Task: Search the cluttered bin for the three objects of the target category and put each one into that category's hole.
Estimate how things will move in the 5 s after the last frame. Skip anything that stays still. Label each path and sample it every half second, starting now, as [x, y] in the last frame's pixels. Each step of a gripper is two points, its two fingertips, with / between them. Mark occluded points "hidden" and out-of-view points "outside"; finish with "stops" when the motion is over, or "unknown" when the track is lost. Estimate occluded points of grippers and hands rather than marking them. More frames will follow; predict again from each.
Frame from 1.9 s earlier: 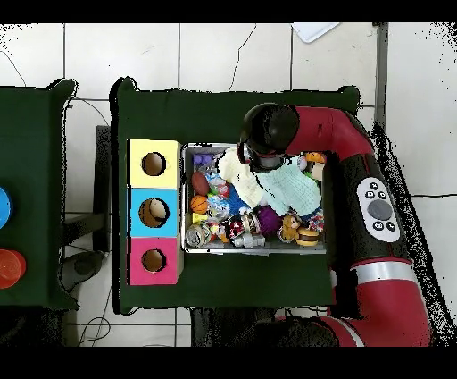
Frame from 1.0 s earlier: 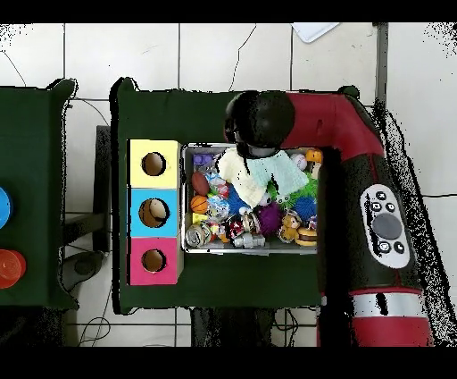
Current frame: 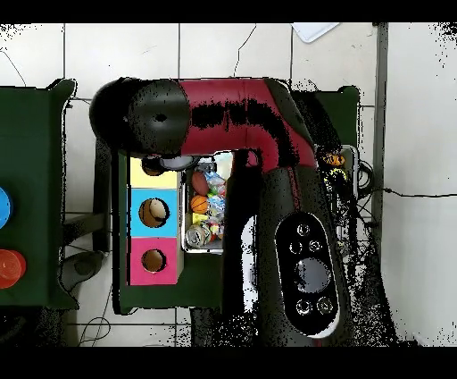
gripper: [172, 137]/[191, 132] [190, 145]/[209, 142] [234, 139]/[252, 137] [263, 137]/[280, 136] [262, 124]/[278, 124] [254, 113]/[269, 112] [262, 118]/[277, 116] [261, 132]/[275, 131] [255, 148]/[269, 146] [261, 147]/[269, 145] [264, 145]/[264, 145]

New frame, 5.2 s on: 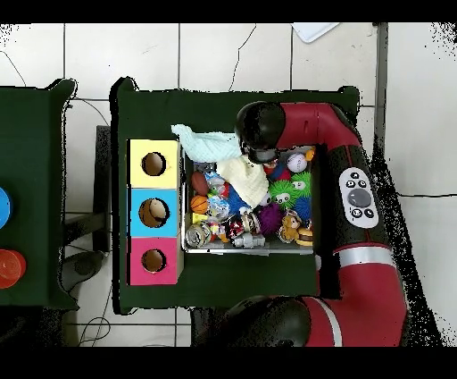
multicolored polka-dot cloth: [261, 159] [249, 173] [227, 171] [193, 166] [156, 171] [150, 159] [164, 152] [171, 157] [174, 167] [166, 169] [164, 169]
gripper: [261, 146]/[261, 146] [240, 183]/[240, 183] [209, 177]/[209, 177] [164, 160]/[164, 160] [129, 170]/[129, 170] [140, 149]/[140, 149] [160, 125]/[160, 125] [167, 133]/[167, 133] [165, 152]/[165, 152] [155, 159]/[155, 159] [154, 153]/[154, 153]

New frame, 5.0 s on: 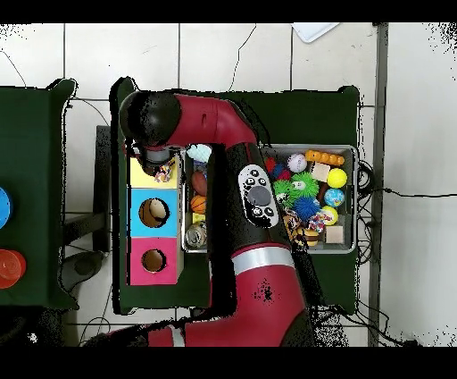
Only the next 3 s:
gripper: [154, 153]/[154, 153] [166, 162]/[166, 162] [164, 158]/[164, 158] [161, 155]/[161, 155] stops

